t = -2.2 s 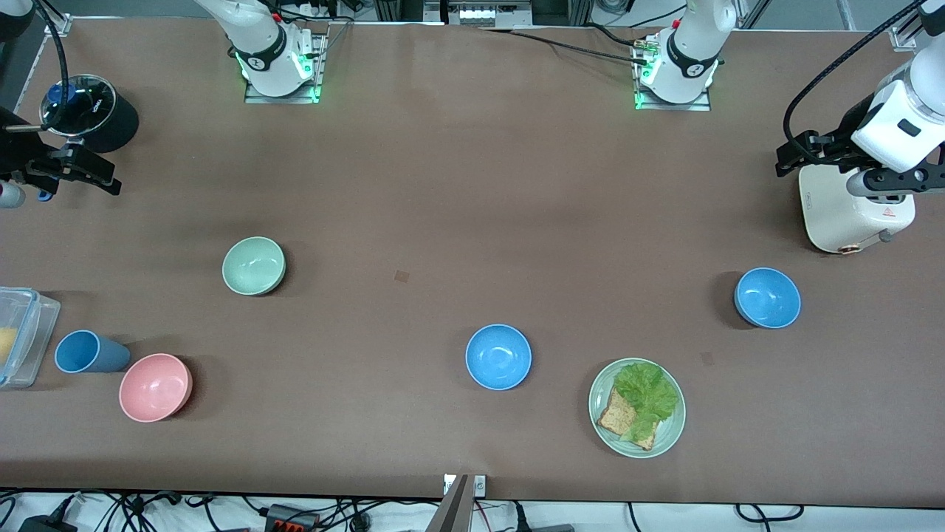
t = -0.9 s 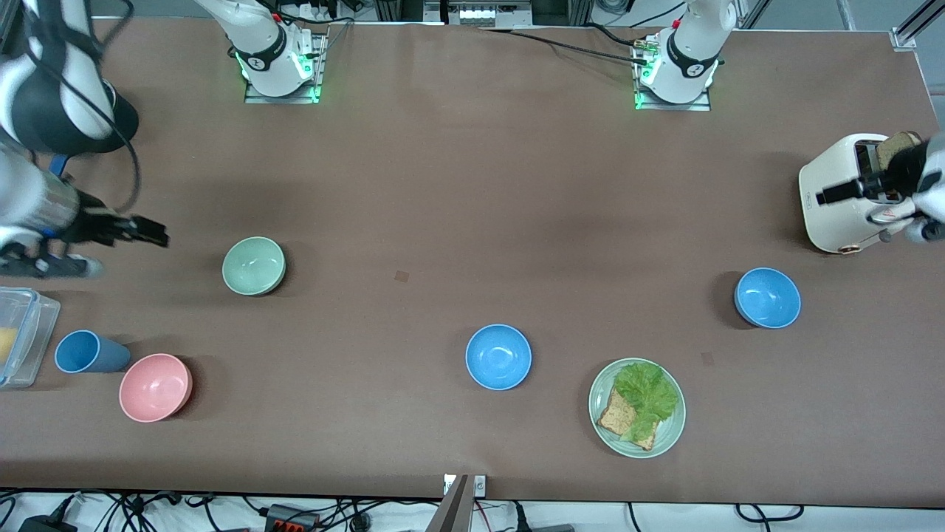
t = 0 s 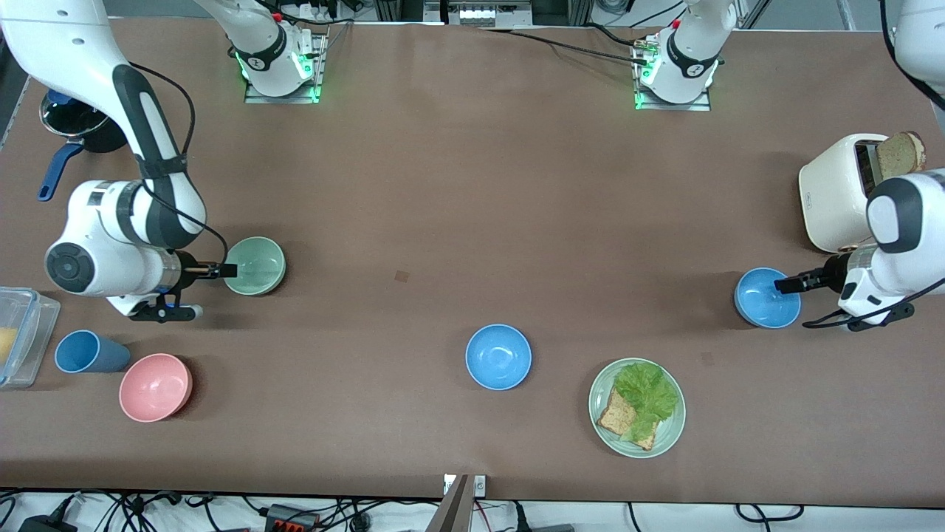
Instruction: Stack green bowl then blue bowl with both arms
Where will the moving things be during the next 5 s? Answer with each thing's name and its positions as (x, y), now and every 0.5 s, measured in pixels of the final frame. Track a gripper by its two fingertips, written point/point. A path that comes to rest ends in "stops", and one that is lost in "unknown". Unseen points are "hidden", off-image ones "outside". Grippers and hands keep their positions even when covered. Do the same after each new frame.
green bowl: (254, 266) (254, 266) (261, 263) (349, 259) (448, 227) (468, 211) stops
blue bowl: (768, 297) (768, 297) (768, 297) (768, 297) (763, 293) (761, 286) (722, 274) (641, 253) (554, 223) (496, 202) (480, 200)
robot's left gripper: (778, 285)/(815, 274) (774, 292)/(811, 281) (770, 297)/(804, 288) (780, 295)/(801, 293) (791, 295)/(793, 295) (793, 293)/(795, 293) (763, 272)/(765, 272) (672, 252)/(674, 252) (582, 211)/(584, 211) (519, 192)/(520, 192) (507, 186)/(509, 186)
robot's right gripper: (193, 271)/(232, 271) (208, 266)/(242, 266) (233, 264)/(239, 264) (311, 270)/(313, 270) (417, 230)/(419, 230) (444, 208)/(446, 208) (444, 215)/(461, 213) (363, 232)/(410, 235) (254, 269)/(303, 277) (153, 274)/(203, 285) (42, 238)/(100, 243)

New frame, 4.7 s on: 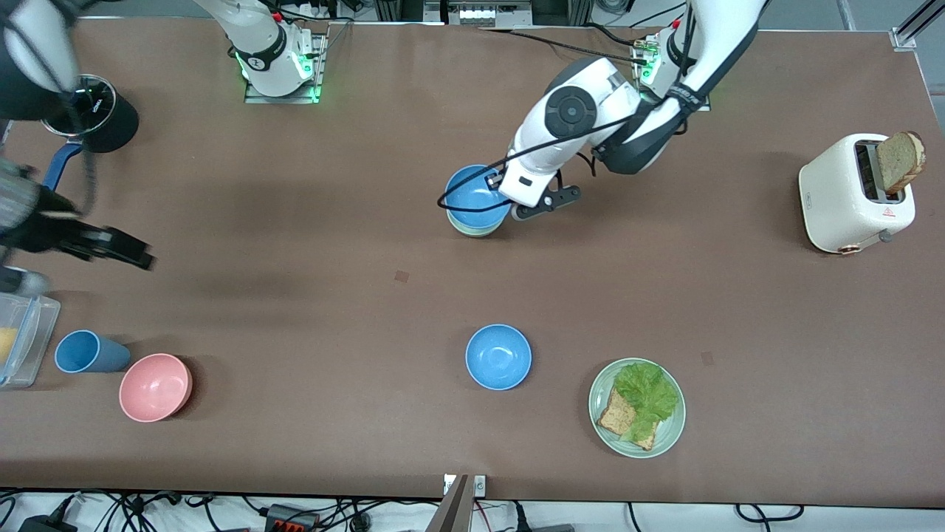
robot's left gripper: (506, 186)/(508, 185) (508, 189)/(510, 189) (510, 195)/(512, 194) (506, 193)/(508, 193) (507, 202)/(516, 199) (537, 212)/(548, 208) (629, 209)/(656, 204) (673, 194)/(713, 195) (703, 198)/(756, 204) (728, 199)/(787, 197) (798, 186)/(857, 191)
robot's right gripper: (97, 256)/(151, 265) (41, 231)/(98, 236) (46, 202)/(104, 207) (62, 181)/(118, 185) (67, 188)/(123, 191) stops

